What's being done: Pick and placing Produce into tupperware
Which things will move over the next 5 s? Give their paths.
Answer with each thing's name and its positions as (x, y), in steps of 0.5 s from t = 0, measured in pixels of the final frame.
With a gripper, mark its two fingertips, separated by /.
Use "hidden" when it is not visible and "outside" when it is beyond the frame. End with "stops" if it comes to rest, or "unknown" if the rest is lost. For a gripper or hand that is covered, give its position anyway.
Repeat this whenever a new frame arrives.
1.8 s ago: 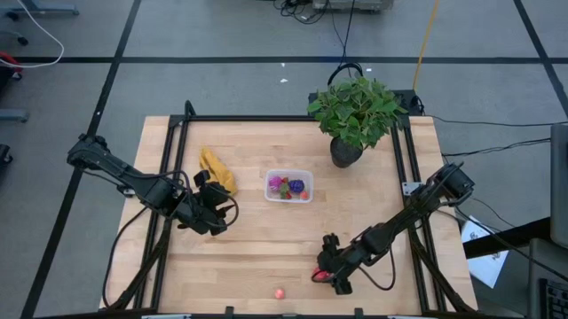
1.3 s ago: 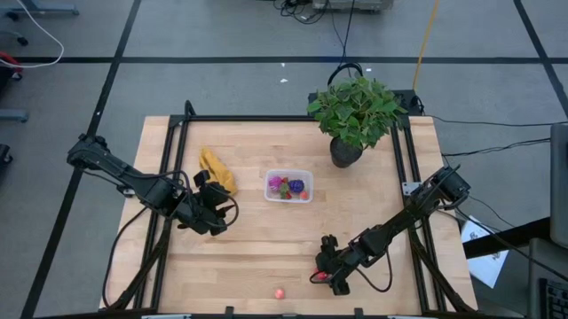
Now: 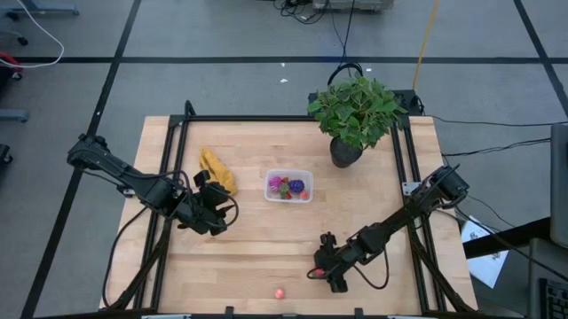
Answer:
large red toy fruit: (323, 269) (317, 270) (311, 270) (305, 261) (300, 250) (292, 224) (287, 211) (285, 210) (286, 210) (293, 197) (296, 189)
robot's right gripper: (318, 277)/(316, 263) (311, 279)/(308, 265) (307, 280)/(303, 265) (301, 272)/(297, 257) (296, 258)/(292, 242) (283, 231)/(282, 214) (278, 219)/(279, 202) (276, 218)/(277, 201) (277, 217)/(278, 200) (284, 204)/(286, 186) (289, 196)/(291, 180)

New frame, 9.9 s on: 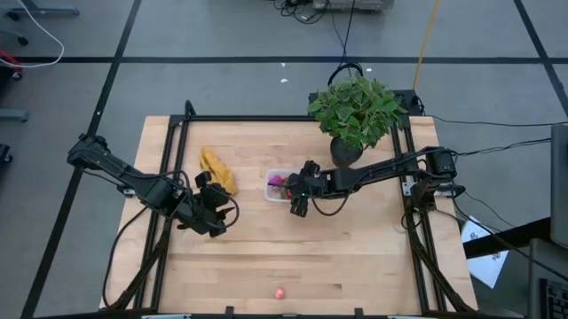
small pink toy fruit: (280, 293) (280, 293) (280, 293) (280, 293) (280, 293) (280, 293) (280, 293) (288, 307) stops
robot's left gripper: (231, 195)/(235, 207) (232, 195)/(235, 208) (251, 231)/(250, 245) (268, 267)/(265, 280) (270, 277)/(268, 291) (278, 292)/(275, 306) (279, 292)/(276, 306) (280, 286)/(277, 299) (276, 285)/(274, 298) (276, 287)/(273, 301) (281, 292)/(275, 305)
robot's right gripper: (289, 195)/(294, 181) (274, 219)/(273, 201) (284, 255)/(279, 237) (287, 264)/(281, 246) (290, 271)/(284, 253) (288, 269)/(282, 250) stops

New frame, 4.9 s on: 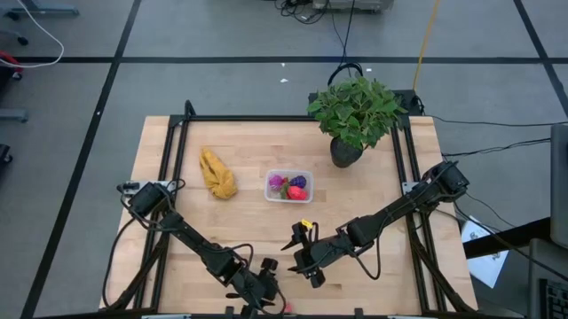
robot's left gripper: (279, 292)/(274, 306) (283, 287)/(276, 299) (282, 292)/(273, 302) (287, 291)/(278, 300) (287, 292)/(278, 302) (287, 299)/(277, 309) (289, 297)/(279, 306) (290, 298)/(280, 307) (290, 299)/(280, 308) stops
robot's right gripper: (287, 268)/(282, 250) (284, 245)/(283, 226) (279, 238)/(280, 217) stops

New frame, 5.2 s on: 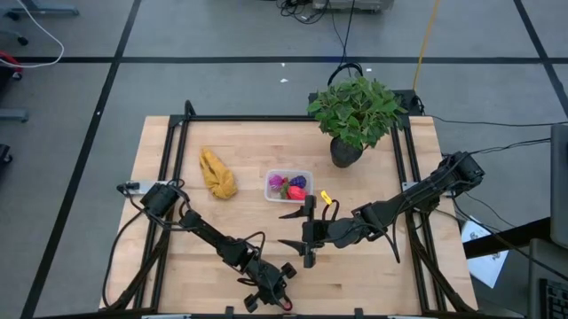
robot's left gripper: (286, 303)/(282, 307) (286, 303)/(284, 304) (286, 301)/(285, 301) (286, 283)/(284, 285) (267, 263)/(266, 266) (260, 246)/(260, 248) (265, 241)/(266, 244) (276, 236)/(277, 238) (287, 224)/(289, 226) (294, 212)/(295, 214) (295, 216)/(297, 218)
robot's right gripper: (278, 238)/(279, 218) (278, 238)/(279, 218) (278, 238)/(279, 218) (280, 239)/(281, 218) (292, 249)/(290, 228) (311, 253)/(309, 233) (324, 275)/(317, 257) (332, 289)/(320, 273) (330, 285)/(319, 269) (363, 301)/(346, 290) (363, 309)/(344, 300)

